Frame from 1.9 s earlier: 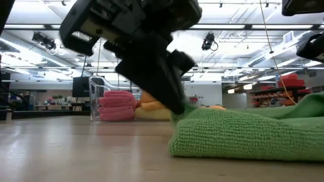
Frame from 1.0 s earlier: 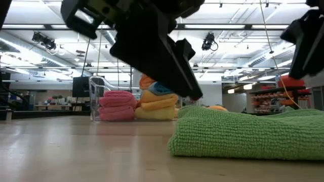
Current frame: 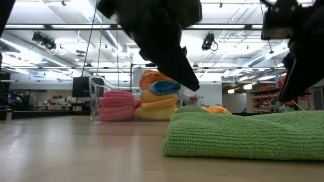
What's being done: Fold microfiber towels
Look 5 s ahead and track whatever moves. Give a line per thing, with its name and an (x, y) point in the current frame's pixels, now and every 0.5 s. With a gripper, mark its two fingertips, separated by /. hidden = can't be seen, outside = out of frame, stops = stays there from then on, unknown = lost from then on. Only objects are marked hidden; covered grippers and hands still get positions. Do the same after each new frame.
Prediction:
green microfiber towel: (251, 134) (251, 134) (251, 133) (243, 119) (242, 112) (246, 105) (247, 115) (248, 125) (248, 127) (248, 126) (246, 125)
robot's left gripper: (197, 88)/(195, 84) (189, 123)/(191, 120) (186, 129)/(186, 130) (187, 94)/(186, 94) (185, 85)/(184, 85) (196, 70)/(195, 69) (193, 112)/(191, 112) (201, 105)/(197, 104) (210, 113)/(208, 113) (207, 98)/(204, 97) (187, 119)/(183, 121)
robot's right gripper: (286, 100)/(283, 101) (287, 127)/(285, 129) (282, 132)/(281, 132) (271, 105)/(271, 105) (269, 79)/(268, 79) (307, 86)/(306, 86) outside outside outside outside/(308, 65) (261, 77)/(251, 85)

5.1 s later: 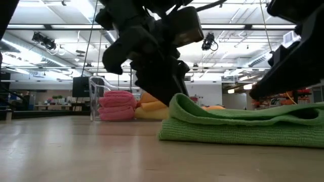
green microfiber towel: (246, 125) (246, 125) (246, 125) (245, 125) (245, 124) (245, 126) (245, 128) (245, 129) (245, 131) (247, 131) (244, 130)
robot's left gripper: (191, 116)/(188, 117) (181, 95)/(161, 100) (187, 110)/(170, 119) (177, 107)/(175, 108) (179, 103)/(175, 105) (174, 107)/(168, 111) (173, 92)/(159, 97) (202, 118)/(200, 122) (180, 130)/(172, 137) (182, 130)/(174, 137) (182, 123)/(173, 129)
robot's right gripper: (261, 89)/(251, 95) (270, 73)/(260, 81) (270, 72)/(261, 79) (271, 72)/(262, 80) (271, 72)/(261, 80) (239, 78)/(236, 85) (226, 130)/(225, 131) (228, 131)/(227, 132) (254, 122)/(248, 124) outside outside

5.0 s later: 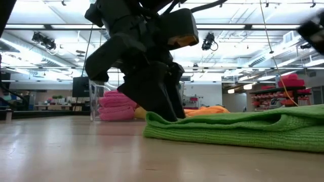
green microfiber towel: (244, 130) (244, 130) (248, 125) (252, 119) (258, 114) (271, 115) (274, 110) (275, 111) (259, 96) (236, 89) (216, 98)
robot's left gripper: (182, 123)/(173, 129) (179, 125)/(171, 130) (180, 124)/(172, 129) (180, 107)/(171, 110) (202, 77)/(196, 73) (249, 109)/(261, 108) (249, 128)/(254, 131) (197, 111)/(197, 112) (180, 99)/(180, 99) (173, 118)/(173, 118) (174, 133)/(174, 133)
robot's right gripper: outside outside/(323, 92) outside/(307, 118) outside outside outside outside outside outside (302, 43)/(301, 44) (215, 65)/(215, 66)

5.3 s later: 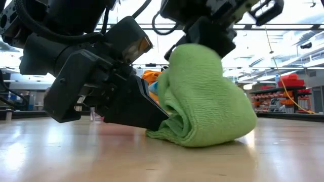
green microfiber towel: (204, 104) (221, 114) (238, 125) (256, 135) (252, 134) (252, 134) (252, 134) (253, 134) (257, 132) (251, 130) (240, 129)
robot's left gripper: (174, 133)/(174, 134) (174, 134)/(173, 135) (172, 136)/(172, 137) (171, 135)/(171, 136) (170, 81)/(168, 80) (159, 93)/(132, 109) (164, 106)/(140, 126) (163, 124)/(142, 141) (153, 124)/(151, 126) (141, 103)/(139, 104) (132, 101)/(130, 101)
robot's right gripper: (188, 81)/(188, 82) (185, 100)/(180, 102) (190, 46)/(183, 55) (244, 11)/(227, 29) (277, 62)/(255, 76) (253, 62)/(238, 72) (241, 55)/(229, 65) (238, 49)/(226, 60) (220, 38)/(210, 50) (194, 57)/(187, 72) (210, 37)/(196, 60)

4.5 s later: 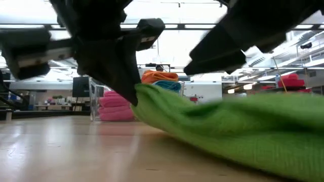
green microfiber towel: (251, 130) (240, 129) (233, 129) (221, 123) (209, 117) (211, 120) (194, 108) (191, 116) (181, 127) (165, 130) (160, 130)
robot's left gripper: (141, 103)/(139, 104) (132, 101)/(130, 101) (136, 84)/(135, 85) (139, 78)/(137, 79) (145, 67)/(144, 68) (142, 60)/(141, 61) (147, 47)/(146, 49) (134, 61)/(131, 64) (104, 95)/(101, 97) (55, 103)/(24, 113) (103, 82)/(68, 91)
robot's right gripper: (194, 57)/(187, 72) (210, 37)/(196, 60) (193, 95)/(190, 107) (181, 75)/(176, 100) (177, 68)/(169, 98) (189, 66)/(178, 98) (188, 58)/(177, 91) (198, 35)/(181, 61) (206, 52)/(189, 77) (254, 63)/(225, 88) (262, 27)/(213, 55)

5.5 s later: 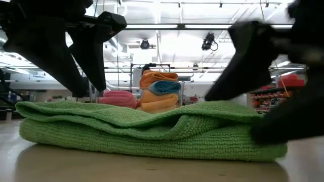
green microfiber towel: (154, 130) (162, 127) (162, 127) (188, 131) (214, 135) (235, 139) (236, 141) (234, 140) (237, 123) (241, 102) (246, 81)
robot's left gripper: (103, 90)/(84, 96) (120, 77)/(104, 81) (112, 103)/(96, 110) (164, 122)/(151, 132) (174, 144)/(165, 153) (163, 149)/(154, 158) (159, 140)/(152, 147) (198, 85)/(197, 86) (196, 129)/(196, 130) (184, 89)/(183, 90) (172, 141)/(171, 142)
robot's right gripper: (252, 131)/(208, 99) (235, 113)/(221, 92) (234, 68)/(223, 62) (272, 18)/(243, 39) outside/(255, 84) (290, 157)/(223, 108) (271, 166)/(238, 139) (264, 135)/(261, 133) (260, 81)/(257, 81) (276, 41)/(273, 42) (276, 41)/(273, 42)

